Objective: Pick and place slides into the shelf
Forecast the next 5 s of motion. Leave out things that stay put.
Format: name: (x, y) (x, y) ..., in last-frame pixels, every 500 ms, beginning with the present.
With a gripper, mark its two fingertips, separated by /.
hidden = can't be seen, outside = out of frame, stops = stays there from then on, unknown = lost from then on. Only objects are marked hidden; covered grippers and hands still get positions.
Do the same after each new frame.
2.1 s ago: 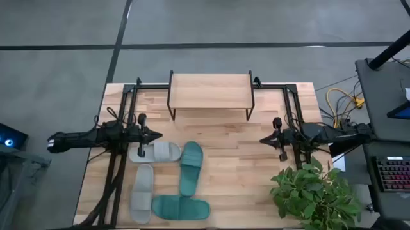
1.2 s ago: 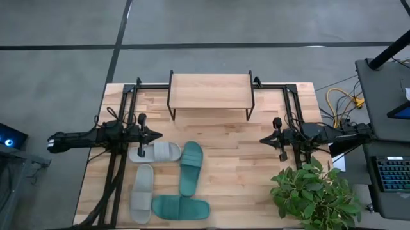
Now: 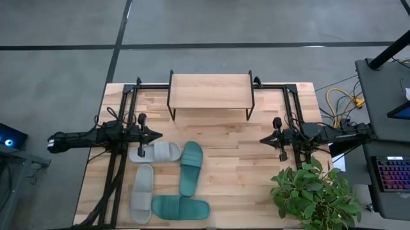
robot's left gripper: (162, 136)/(162, 136) (162, 136)/(162, 136) (162, 136)/(162, 136) (162, 136)/(162, 136) (162, 136)/(162, 136) (162, 136)/(162, 136) (162, 136)/(162, 136) (160, 131)/(160, 131) (158, 117)/(159, 118) (166, 111)/(168, 120) (174, 115)/(176, 123)
robot's right gripper: (259, 141)/(259, 141) (259, 141)/(259, 141) (259, 141)/(259, 141) (259, 141)/(259, 141) (259, 141)/(259, 141) (259, 141)/(259, 141) (259, 141)/(259, 141) (262, 136)/(262, 136) (263, 122)/(263, 120) (233, 124)/(235, 116) (224, 112)/(226, 106)

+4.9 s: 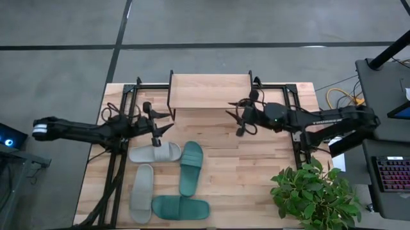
robot's left gripper: (172, 114)/(174, 123) (171, 105)/(173, 112) (179, 124)/(178, 131) (183, 129)/(183, 134) (184, 134)/(181, 141) (172, 132)/(168, 141) (168, 131)/(164, 140) (161, 129)/(158, 138) (154, 133)/(150, 142) stops
robot's right gripper: (225, 111)/(227, 105) (226, 111)/(228, 106) (223, 128)/(223, 124) (217, 144)/(217, 139) (214, 149)/(214, 144) (202, 159)/(201, 152) (197, 156)/(197, 147) (198, 161)/(198, 152) (193, 169)/(193, 160) stops

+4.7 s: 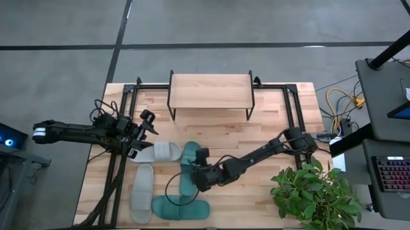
teal slide sandal: (191, 169) (191, 169) (191, 168) (191, 167) (192, 165) (192, 162) (192, 159) (192, 156) (192, 156) (193, 155) (195, 148)
robot's right gripper: (192, 168)/(192, 161) (192, 169)/(192, 161) (194, 162)/(194, 155) (194, 158)/(194, 156) (194, 155)/(194, 155) (193, 151)/(193, 151) (193, 147)/(193, 147) (194, 143)/(194, 143) (194, 142)/(194, 142) (194, 144)/(194, 144) (198, 134)/(198, 134)

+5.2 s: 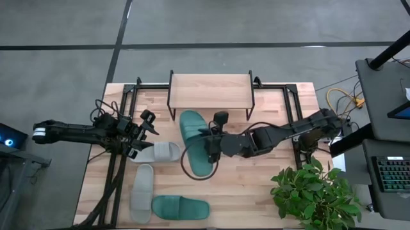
teal slide sandal: (196, 143) (201, 135) (206, 125) (209, 117) (216, 111) (221, 105) (224, 100) (226, 96) (228, 92) (230, 89) (232, 89)
robot's right gripper: (199, 130)/(199, 129) (204, 123)/(204, 122) (209, 110)/(209, 110) (213, 104)/(213, 103) (219, 100)/(219, 100) (225, 92)/(225, 92) (228, 85)/(228, 85) (227, 84)/(227, 84) (230, 81)/(230, 81) (232, 79)/(232, 79) (236, 80)/(236, 80)

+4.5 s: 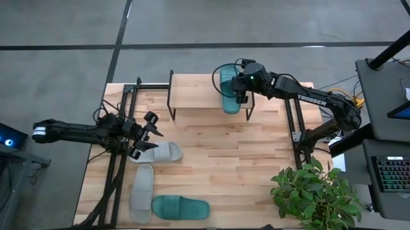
teal slide sandal: (230, 89) (232, 89) (235, 90) (237, 89) (237, 89) (236, 89) (237, 89) stops
robot's right gripper: (232, 79)/(232, 79) (236, 80)/(236, 80) (239, 80)/(239, 80) (241, 78)/(241, 78) (240, 77)/(240, 77) (238, 80)/(238, 80) (240, 80)/(240, 80) (241, 80)/(242, 79) (241, 81)/(242, 78) (243, 83)/(245, 77) (238, 95)/(239, 89)

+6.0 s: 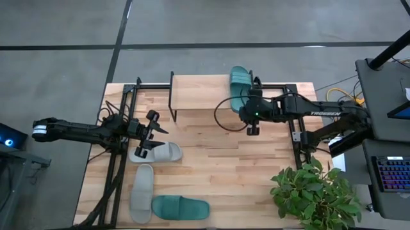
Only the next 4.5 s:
robot's right gripper: (241, 115)/(241, 109) (242, 118)/(242, 113) (242, 116)/(242, 111) (241, 118)/(241, 110) (240, 117)/(240, 109) (240, 115)/(241, 107) (242, 113)/(242, 105) (242, 112)/(243, 108) (244, 106)/(244, 104) (245, 101)/(246, 100)

